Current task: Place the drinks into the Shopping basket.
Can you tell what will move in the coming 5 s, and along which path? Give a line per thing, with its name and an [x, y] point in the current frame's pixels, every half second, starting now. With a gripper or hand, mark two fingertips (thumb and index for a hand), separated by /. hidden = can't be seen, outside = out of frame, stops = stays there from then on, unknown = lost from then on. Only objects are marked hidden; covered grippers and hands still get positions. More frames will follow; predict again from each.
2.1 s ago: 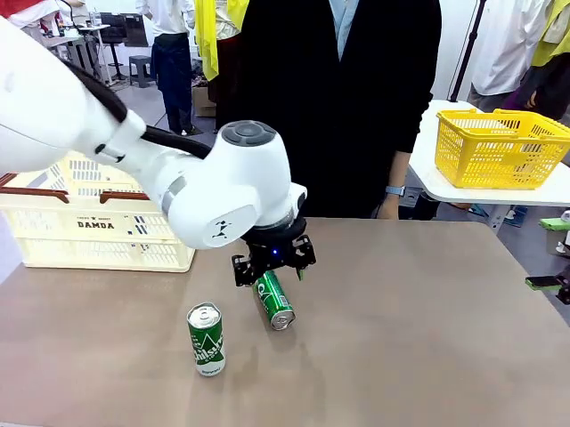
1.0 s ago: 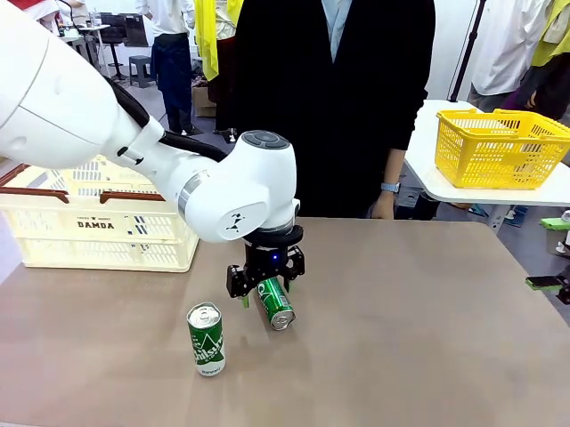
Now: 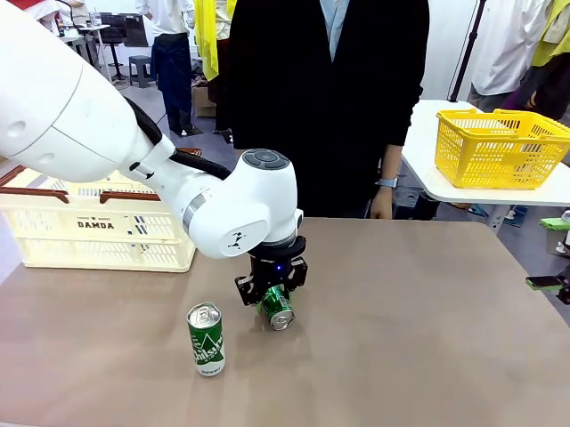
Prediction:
green soda can: [273, 298] [273, 296] [265, 247] [183, 125] [159, 129] [147, 142] [154, 171] [159, 195] [161, 197] [159, 228] [159, 228]
blue Pocari Sweat can: hidden hidden hidden hidden hidden hidden hidden [535, 67] [407, 93] [342, 103] [336, 108]
hand on the left: outside outside outside [280, 222]/[272, 232] [279, 221]/[271, 232] [278, 221]/[270, 231] [278, 221]/[270, 231] [273, 219]/[265, 230] [260, 213]/[252, 222] [276, 213]/[268, 219] [297, 165]/[291, 173]
hand on the right: [370, 217]/[380, 225] [370, 216]/[380, 223] [379, 199]/[378, 207] [511, 107]/[501, 117] [513, 134]/[516, 142] [521, 134]/[530, 141] [537, 92]/[542, 98] [541, 55]/[560, 59] [392, 83]/[399, 91] [329, 93]/[330, 101] [326, 97]/[323, 108]
robot's left gripper: [288, 298]/[260, 308] [286, 297]/[263, 305] [282, 249]/[256, 257] [200, 126]/[172, 130] [148, 131]/[121, 135] [161, 143]/[136, 145] [173, 180]/[150, 180] [172, 201]/[150, 201] [173, 201]/[149, 201] [175, 193]/[139, 195] [159, 148]/[125, 156]

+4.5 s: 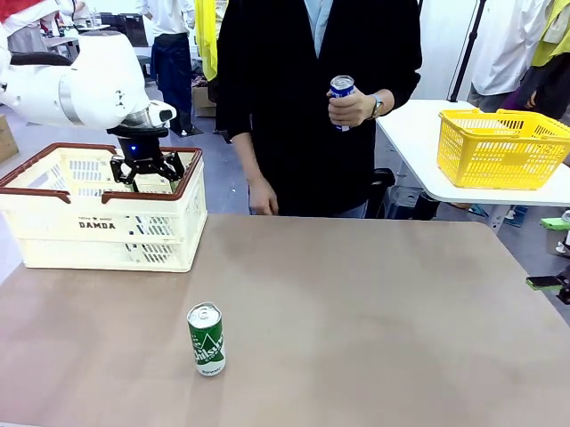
blue Pocari Sweat can: [342, 103] [336, 108] [329, 114] [326, 116] [326, 125] [285, 150] [217, 185] [150, 219] [82, 253] [28, 280] [28, 280]
hand on the left: [276, 213]/[268, 219] [297, 165]/[291, 173] [318, 117]/[315, 128] [329, 97]/[323, 109] [331, 106]/[322, 118] [289, 119]/[278, 130] [220, 132]/[205, 138] [150, 144]/[132, 147] [80, 157]/[58, 156] [50, 169]/[27, 166] [164, 185]/[151, 190]
hand on the right: [329, 93]/[330, 101] [326, 97]/[323, 108] [323, 100]/[316, 116] [326, 108]/[317, 124] [328, 121]/[318, 136] [329, 139]/[321, 154] [331, 161]/[327, 174] [332, 182]/[333, 195] [334, 203]/[339, 215] [335, 220]/[343, 231] [329, 218]/[337, 229]
robot's left gripper: [175, 193]/[139, 195] [159, 148]/[125, 156] [48, 161]/[43, 186] [5, 229]/[16, 255] [4, 221]/[15, 245] [80, 215]/[69, 236] [214, 251]/[168, 241] [111, 219]/[89, 223] outside outside outside

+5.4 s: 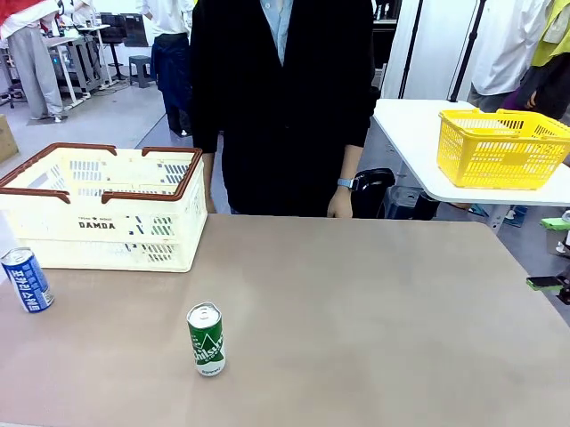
green and white Chilsung cider can: [207, 339] [207, 339] [207, 339] [207, 339] [207, 339] [207, 339] [207, 339] [207, 339] [205, 329] [203, 317] [201, 304]
hand on the left: [216, 220]/[209, 230] [233, 220]/[226, 230] [231, 219]/[223, 230] [256, 217]/[249, 228] [282, 215]/[275, 226] [274, 217]/[267, 228] [258, 219]/[251, 230] [254, 218]/[247, 229] [260, 217]/[251, 227] [268, 215]/[257, 224] [277, 213]/[263, 222]
hand on the right: [328, 215]/[336, 225] [340, 220]/[347, 231] [351, 219]/[358, 230] [367, 222]/[374, 233] [382, 225]/[390, 235] [374, 224]/[381, 234] [359, 222]/[366, 232] [355, 220]/[362, 231] [353, 218]/[361, 227] [351, 216]/[360, 224] [349, 214]/[359, 220]
robot's left gripper: outside outside [199, 315]/[159, 322] [231, 247]/[181, 262] [230, 257]/[180, 271] [211, 308]/[158, 303] [223, 323]/[172, 319] [235, 342]/[185, 337] [236, 333]/[187, 330] [227, 332]/[197, 330] [219, 297]/[188, 298]

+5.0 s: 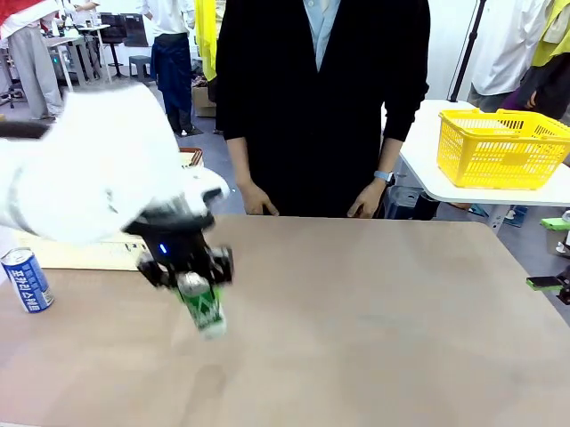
green and white Chilsung cider can: [201, 304] [97, 157] [53, 116] [56, 117] [64, 140] [83, 189] [98, 206] [106, 217] [133, 243] [130, 244] [128, 244]
hand on the left: [277, 213]/[263, 222] [275, 214]/[267, 223] [268, 220]/[259, 230] [260, 220]/[253, 230] [263, 213]/[257, 223] [266, 198]/[264, 207] [268, 193]/[270, 204] [271, 200]/[276, 208] [263, 208]/[265, 216] [243, 219]/[236, 230] [266, 219]/[259, 230]
hand on the right: [349, 214]/[359, 220] [349, 216]/[358, 222] [355, 217]/[361, 225] [360, 218]/[367, 228] [364, 213]/[368, 222] [368, 201]/[367, 209] [368, 199]/[362, 206] [357, 211]/[358, 217] [359, 213]/[359, 220] [373, 220]/[380, 230] [362, 220]/[370, 230]
robot's left gripper: [219, 297]/[188, 298] [99, 128]/[62, 132] [71, 117]/[42, 127] [71, 104]/[39, 113] [77, 135]/[46, 138] [94, 183]/[68, 185] [110, 199]/[87, 201] [111, 203]/[85, 204] [98, 155]/[58, 160] outside outside

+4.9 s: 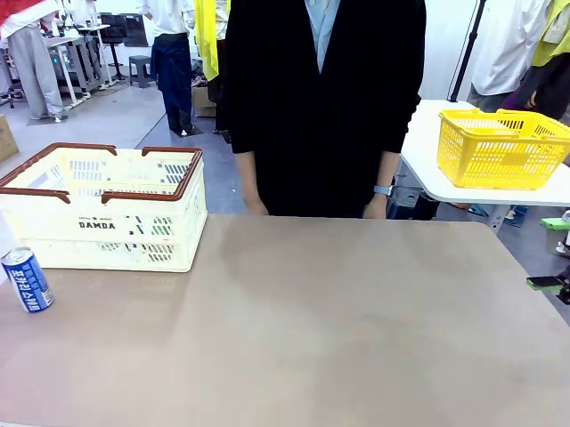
blue Pocari Sweat can: [28, 280] [28, 280] [28, 280] [28, 280] [28, 280] [28, 280] [28, 280] [28, 280] [28, 278] [19, 246] [10, 147]
hand on the left: [269, 219]/[262, 230] [256, 219]/[249, 230] [256, 219]/[249, 230] [256, 219]/[249, 230] [256, 219]/[249, 230] [257, 219]/[250, 230] stops
robot's left gripper: outside outside outside outside [31, 231]/outside [27, 230]/outside [34, 260]/outside [44, 274]/[6, 267] [36, 277]/[11, 271] [26, 258]/[1, 253] outside

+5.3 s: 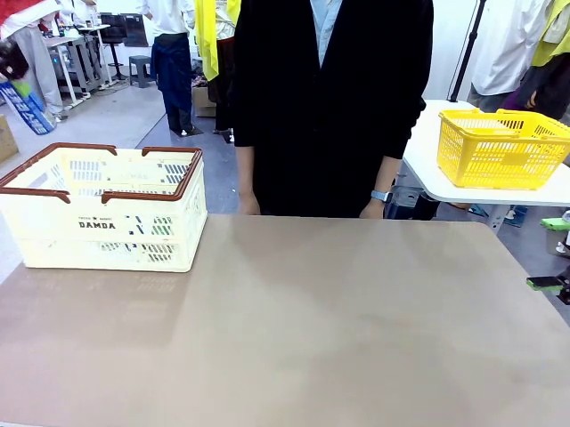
blue Pocari Sweat can: [24, 103] [21, 101] [54, 152] [71, 181] [77, 196] [83, 207] [87, 213] stops
hand on the right: [359, 218]/[367, 228] [358, 218]/[366, 227] [356, 216]/[364, 225] [355, 215]/[363, 224] [354, 215]/[362, 223] [354, 216]/[362, 224] [345, 210]/[351, 220] [313, 122]/[308, 137] [290, 28]/[276, 49] [292, 13]/[276, 28] [300, 13]/[288, 18]
robot's left gripper: [24, 92]/outside [25, 93]/outside [69, 153]/[47, 151] [79, 184]/[59, 182] [86, 192]/[66, 191] [89, 183]/[58, 181] [54, 131]/[23, 136] outside outside outside outside

